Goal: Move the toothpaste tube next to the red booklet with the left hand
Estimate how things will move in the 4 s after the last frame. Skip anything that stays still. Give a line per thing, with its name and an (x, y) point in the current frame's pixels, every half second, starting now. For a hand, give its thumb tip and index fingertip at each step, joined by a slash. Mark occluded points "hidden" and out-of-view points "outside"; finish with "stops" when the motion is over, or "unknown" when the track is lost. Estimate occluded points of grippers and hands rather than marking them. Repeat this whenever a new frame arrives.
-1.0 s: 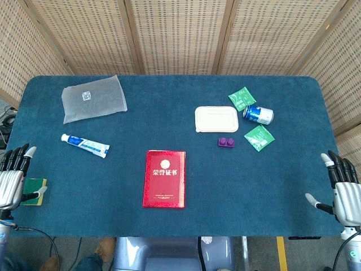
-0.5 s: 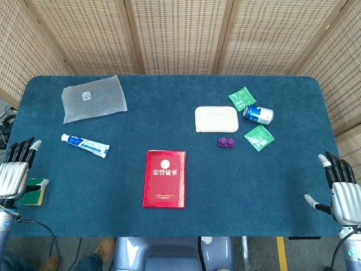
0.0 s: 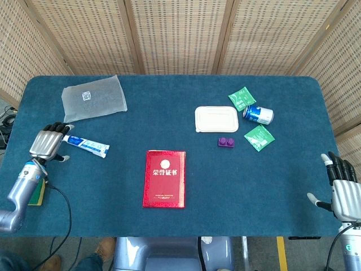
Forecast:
blue and white toothpaste tube: (86, 145) (86, 145) (85, 146) (100, 155) (113, 176) (120, 181) (127, 179) stops
left robot hand: (68, 158)/(73, 126) (81, 154)/(86, 130) (85, 151)/(87, 139) (96, 158)/(103, 147) (110, 181)/(119, 174) (120, 185)/(128, 182) (127, 182)/(141, 179) (113, 171)/(133, 157) (90, 158)/(107, 131)

